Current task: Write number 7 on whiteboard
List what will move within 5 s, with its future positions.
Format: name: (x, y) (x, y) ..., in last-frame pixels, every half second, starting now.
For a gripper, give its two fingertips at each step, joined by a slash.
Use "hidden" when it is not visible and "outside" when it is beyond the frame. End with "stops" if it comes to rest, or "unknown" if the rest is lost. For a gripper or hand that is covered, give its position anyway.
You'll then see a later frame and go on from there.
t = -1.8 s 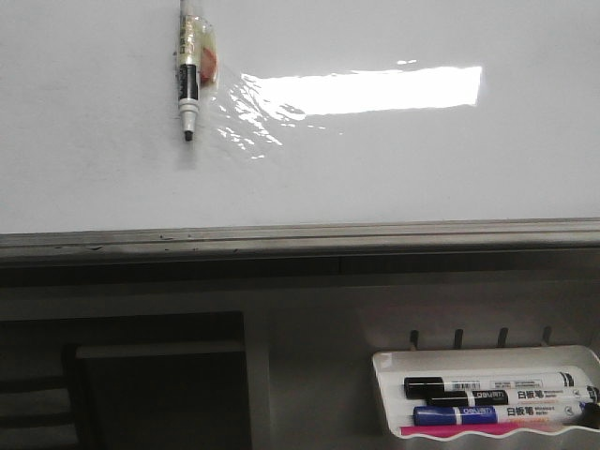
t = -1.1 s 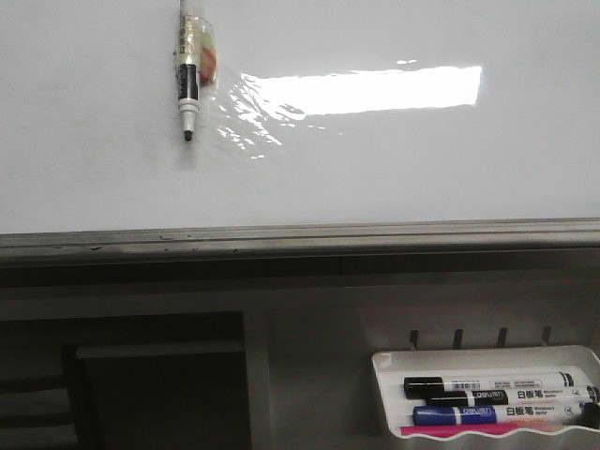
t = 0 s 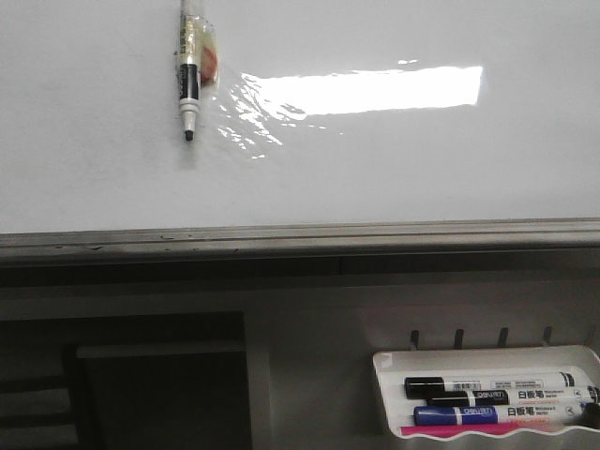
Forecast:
black marker with taped red magnet: (194, 59) (194, 59) (194, 59) (194, 59) (195, 48) (208, 42) (256, 70) (281, 60) (306, 51) (314, 36) (318, 19)
left gripper: outside outside outside (228, 73)/(152, 86) (216, 64)/(163, 72) (207, 65)/(184, 64) (242, 111)/(212, 108) (273, 98)/(240, 96) (303, 85)/(268, 83) outside outside

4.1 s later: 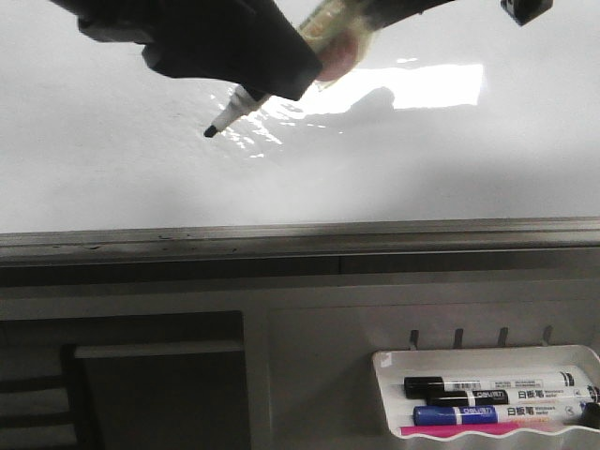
black marker with taped red magnet: (311, 49) (315, 32) (319, 16) (331, 3) (382, 3) (422, 16) (402, 72) (394, 33) (396, 39) (394, 39) (198, 8)
left gripper: (309, 82)/(274, 81) outside outside outside outside outside outside outside (398, 86)/(333, 82) (383, 82)/(348, 81) (226, 2)/(198, 1)
right gripper: (367, 15)/(377, 17) outside outside outside outside outside (419, 58)/(441, 75) (456, 0)/(466, 2) (458, 0)/(468, 2) (460, 0)/(470, 7) outside

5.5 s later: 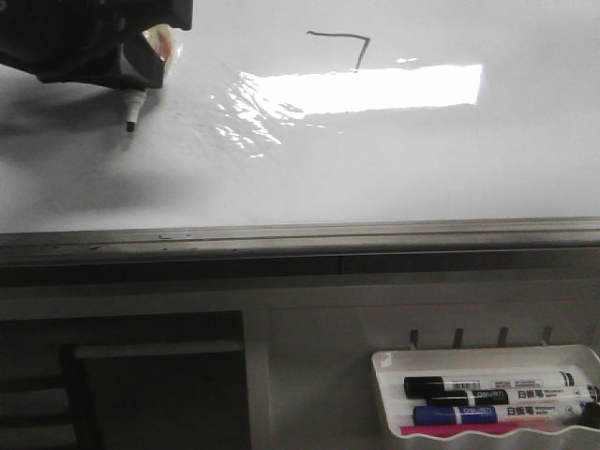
black marker with taped red magnet: (150, 44) (162, 49) (157, 43) stops
left gripper: (157, 75)/(136, 75) (171, 75)/(150, 77) (66, 6)/(42, 2) outside outside outside outside outside outside outside outside

